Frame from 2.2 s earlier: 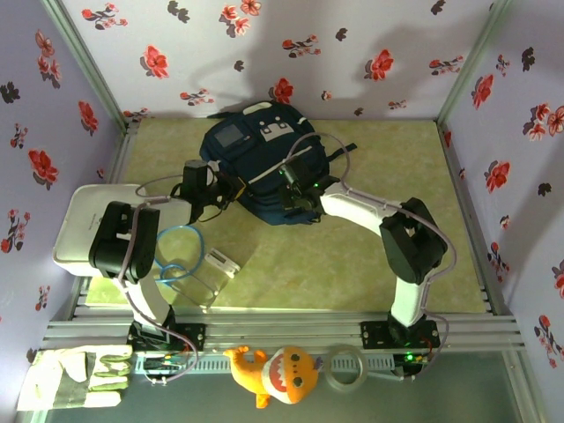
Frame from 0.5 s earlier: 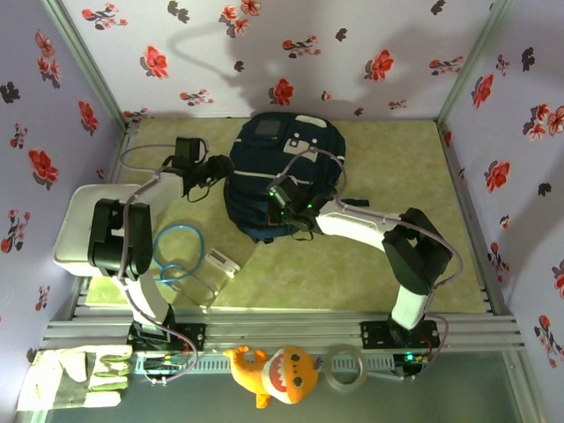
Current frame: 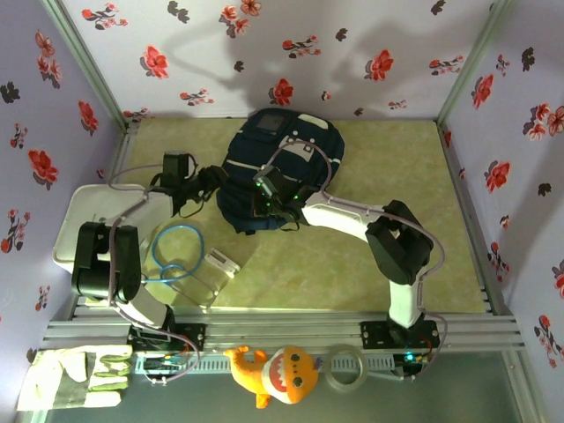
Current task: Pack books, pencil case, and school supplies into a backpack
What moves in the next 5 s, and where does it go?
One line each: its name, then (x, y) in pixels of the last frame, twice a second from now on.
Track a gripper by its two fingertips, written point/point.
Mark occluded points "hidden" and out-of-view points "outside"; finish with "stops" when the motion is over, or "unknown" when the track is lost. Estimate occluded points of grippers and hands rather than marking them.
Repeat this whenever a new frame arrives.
navy blue backpack: (279, 169) (279, 169) (279, 169) (279, 169) (279, 170) (278, 170) (276, 170) (274, 171) (273, 175) (278, 178) (282, 182)
left gripper: (227, 174)/(222, 184) (239, 183)/(227, 202) (241, 187)/(232, 201) (241, 190)/(237, 196) (241, 190)/(236, 195) (241, 189)/(237, 194) (242, 190)/(238, 194) (239, 191)/(234, 196) (234, 194)/(230, 198) stops
right gripper: (256, 211)/(259, 215) (256, 211)/(259, 215) (256, 212)/(259, 216) (265, 213)/(268, 217) (289, 210)/(293, 213) (305, 195)/(308, 199) (310, 187)/(313, 192) (312, 186)/(314, 190) (314, 181)/(317, 186) (316, 181)/(318, 189) (317, 182)/(319, 193)

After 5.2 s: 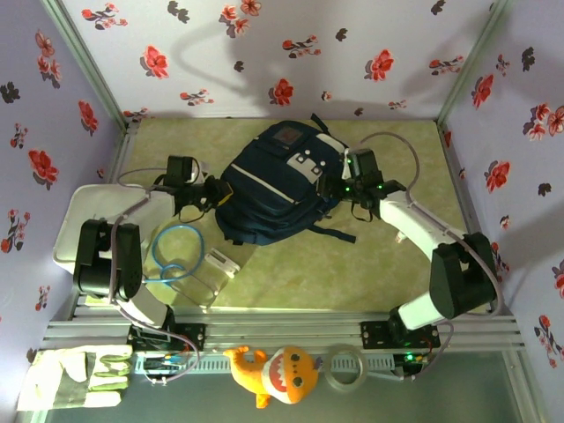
left gripper: (231, 194)/(227, 197) (231, 193)/(227, 197) (232, 194)/(228, 197) (232, 194)/(229, 198) (233, 195)/(229, 199) (236, 196)/(227, 204) (241, 195)/(226, 209) (254, 199)/(246, 214) (274, 214)/(270, 230) (279, 222)/(275, 236) (278, 225)/(275, 233)
right gripper: (318, 182)/(320, 195) (293, 187)/(295, 201) (282, 191)/(285, 207) (283, 202)/(288, 217) (287, 215)/(294, 229) (282, 226)/(291, 241) (272, 230)/(282, 245) (286, 212)/(290, 226) (294, 202)/(299, 217) (293, 202)/(300, 216) (295, 204)/(300, 212)

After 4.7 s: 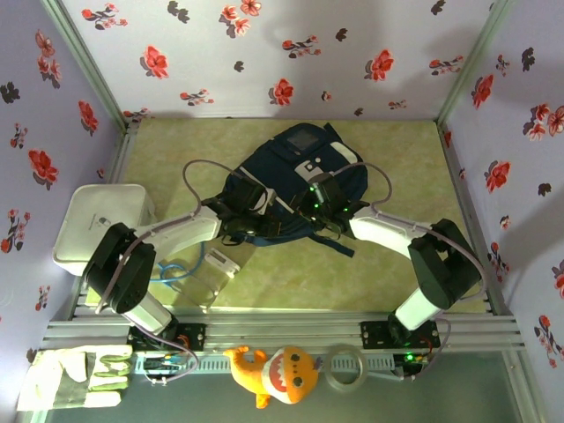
navy blue backpack: (294, 185) (294, 185) (298, 182) (300, 182) (307, 186) (307, 187) (308, 187) (308, 186) (309, 185) (310, 183) (320, 186)
left gripper: (280, 224)/(276, 236) (277, 226)/(275, 231) (266, 211)/(264, 217) (277, 213)/(275, 218) (293, 218)/(290, 226) (299, 221)/(295, 232) (297, 227)/(293, 235) (288, 226)/(285, 231) (276, 220)/(273, 225) (264, 213)/(261, 219) (293, 219)/(289, 225)
right gripper: (293, 202)/(300, 215) (296, 206)/(300, 211) (302, 199)/(306, 204) (321, 190)/(324, 195) (322, 199)/(326, 205) (317, 203)/(321, 208) (316, 204)/(319, 209) (320, 202)/(323, 207) (326, 200)/(330, 205) (333, 197)/(337, 203) (338, 203)/(342, 208)

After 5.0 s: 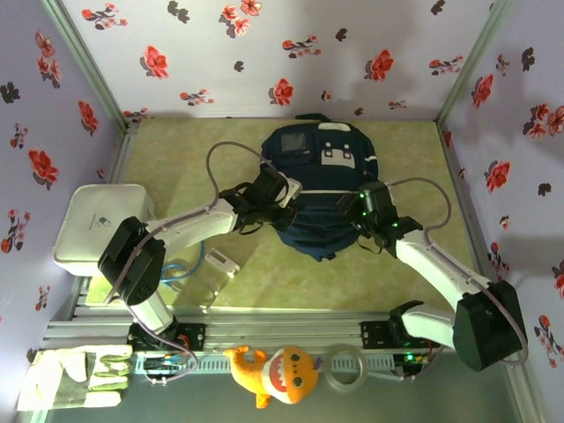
small white stapler: (222, 262) (222, 262) (222, 262) (222, 262) (222, 262) (222, 263) (222, 264) (221, 266) (238, 235) (256, 206) (259, 204)
left gripper: (293, 219)/(289, 225) (297, 219)/(293, 224) (289, 209)/(285, 214) (282, 199)/(278, 204) (256, 199)/(254, 208) (237, 214)/(235, 225) (231, 233)/(225, 242) (224, 253)/(216, 259) (241, 223)/(231, 229) (260, 193)/(249, 198) (263, 191)/(254, 197)
right gripper: (338, 203)/(342, 208) (337, 198)/(341, 204) (338, 195)/(342, 200) (339, 192)/(343, 197) (336, 185)/(339, 195) (329, 181)/(331, 194) (321, 182)/(323, 195) (314, 182)/(314, 196) (295, 185)/(294, 202) (273, 193)/(270, 212) (266, 199)/(263, 217)

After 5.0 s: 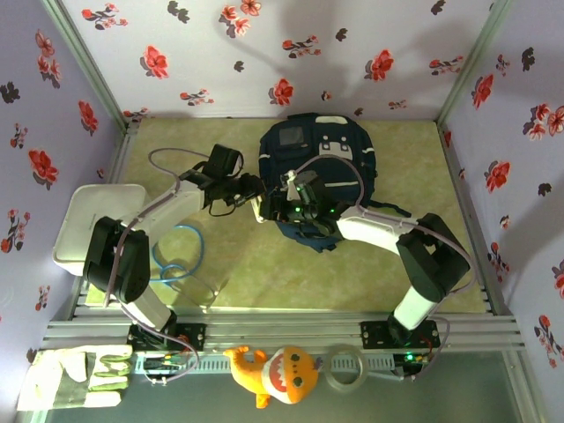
navy blue backpack: (317, 180) (317, 180) (317, 180) (317, 180) (317, 180) (317, 180) (320, 184) (323, 187) stops
small white stapler: (259, 204) (263, 201) (327, 177) (370, 183) (370, 190) (369, 192) (356, 190) (344, 188) (330, 181) hidden hidden
left gripper: (264, 191)/(254, 197) (259, 176)/(246, 187) (298, 181)/(291, 195) (323, 210)/(311, 221) (318, 209)/(307, 216) (313, 206)/(308, 210) (319, 194)/(314, 198) (324, 181)/(319, 187) (327, 168)/(322, 174) (318, 171)/(314, 179) (308, 176)/(304, 186)
right gripper: (265, 199)/(263, 217) (269, 201)/(268, 211) (326, 182)/(328, 192) (365, 188)/(368, 197) (365, 196)/(368, 205) (364, 197)/(368, 206) (353, 194)/(357, 203) (343, 191)/(346, 200) (333, 177)/(338, 186) (337, 183)/(341, 193) (342, 192)/(347, 203)

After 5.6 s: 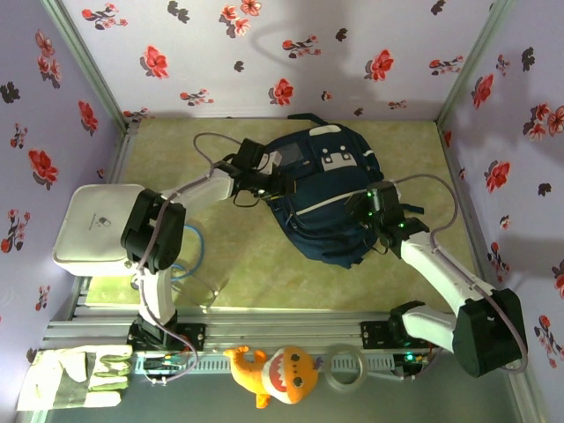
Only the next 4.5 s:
navy blue backpack: (324, 192) (324, 192) (300, 177) (296, 175) (302, 174) stops
left gripper: (295, 182)/(293, 194) (293, 189)/(290, 195) (271, 186)/(268, 190) (270, 185)/(266, 189) (281, 187)/(277, 192) (287, 188)/(283, 193) stops
right gripper: (347, 202)/(352, 214) (347, 204)/(352, 214) (330, 182)/(333, 190) (321, 174)/(323, 187) (303, 198)/(307, 211) (291, 214)/(297, 224) (289, 217)/(293, 222) (298, 223)/(302, 226) (311, 226)/(314, 230) (319, 226)/(323, 230)

